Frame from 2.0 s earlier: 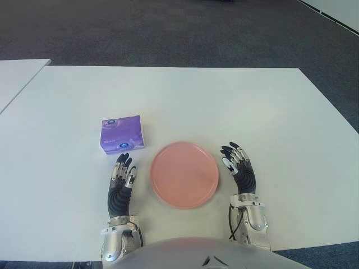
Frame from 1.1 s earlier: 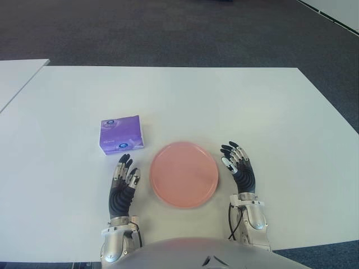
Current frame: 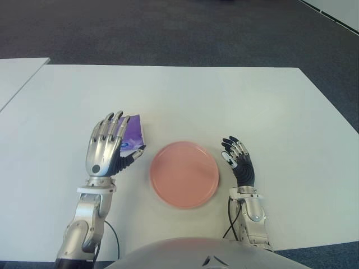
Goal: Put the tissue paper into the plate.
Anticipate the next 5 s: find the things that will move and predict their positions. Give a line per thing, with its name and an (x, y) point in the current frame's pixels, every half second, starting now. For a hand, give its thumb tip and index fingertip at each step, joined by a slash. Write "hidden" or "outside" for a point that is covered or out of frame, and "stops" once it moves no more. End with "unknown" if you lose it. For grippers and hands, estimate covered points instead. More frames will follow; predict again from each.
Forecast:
purple tissue pack: (122, 134) (122, 134) (122, 134) (122, 134) (122, 134) (122, 134) (121, 134) (120, 132) (119, 130) stops
left robot hand: (144, 146)/(128, 117) (145, 142)/(134, 113) (148, 140)/(136, 112) (151, 137)/(140, 111) (152, 140)/(142, 113) (152, 140)/(142, 113) (151, 139)/(142, 113) (150, 136)/(138, 112) (148, 133)/(135, 111) (147, 130)/(132, 109) (146, 129)/(131, 108)

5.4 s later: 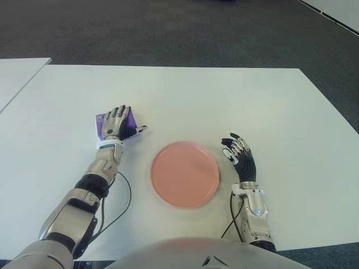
purple tissue pack: (117, 127) (116, 127) (116, 128) (117, 129) (117, 129) (117, 129) (118, 130) (118, 130) (126, 128) (132, 115) (139, 106)
left robot hand: (146, 127)/(130, 108) (146, 128)/(129, 108) (145, 129)/(128, 109) (145, 130)/(129, 110) (145, 130)/(129, 111) (145, 130)/(129, 112) (144, 129)/(129, 112) (144, 129)/(128, 113) (152, 127)/(136, 110) (163, 118)/(148, 95) (176, 113)/(163, 85)
right robot hand: (224, 150)/(231, 134) (227, 151)/(234, 134) (230, 152)/(237, 134) (233, 153)/(241, 135) (237, 154)/(244, 136) (240, 153)/(248, 135) (241, 153)/(249, 134) (242, 151)/(249, 134) (243, 147)/(250, 134) (244, 145)/(251, 132) (242, 145)/(249, 130)

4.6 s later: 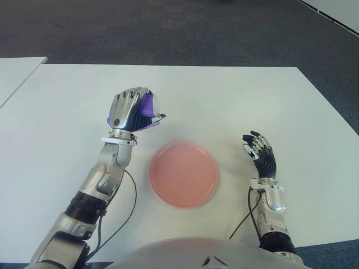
purple tissue pack: (134, 112) (141, 104) (159, 125) (171, 141) (173, 148) (175, 155) (177, 160) (178, 162) (185, 163) stops
left robot hand: (165, 116)/(150, 92) (178, 113)/(167, 83) (195, 136)/(187, 106) (206, 154)/(199, 124) (207, 161)/(201, 132) (208, 169)/(203, 140) (209, 173)/(204, 145) (211, 171)/(205, 142) (215, 169)/(204, 133) (215, 167)/(202, 131) (215, 167)/(201, 132)
right robot hand: (245, 145)/(251, 132) (241, 145)/(248, 130) (240, 144)/(248, 129) (239, 144)/(248, 129) (237, 144)/(246, 129) (235, 144)/(244, 129) (233, 144)/(243, 129) (232, 144)/(240, 129) (231, 144)/(237, 127) (232, 144)/(233, 129) (231, 144)/(231, 132)

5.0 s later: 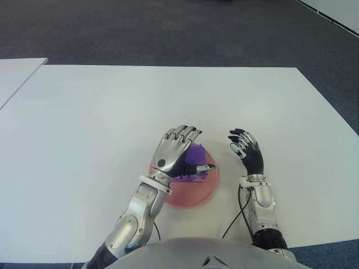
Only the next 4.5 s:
left robot hand: (215, 167)/(201, 132) (190, 147)/(172, 124) (150, 152)/(138, 141) (132, 157)/(123, 149) (130, 158)/(121, 148) (131, 156)/(120, 145) (132, 155)/(119, 142) (138, 158)/(124, 143) (140, 162)/(127, 147) (138, 165)/(126, 149)
right robot hand: (231, 144)/(231, 132) (232, 143)/(239, 128) (232, 144)/(240, 129) (230, 144)/(239, 129) (230, 145)/(239, 130) (230, 146)/(239, 130) (230, 146)/(239, 130) (230, 154)/(237, 137) (231, 162)/(237, 147) (232, 164)/(237, 151)

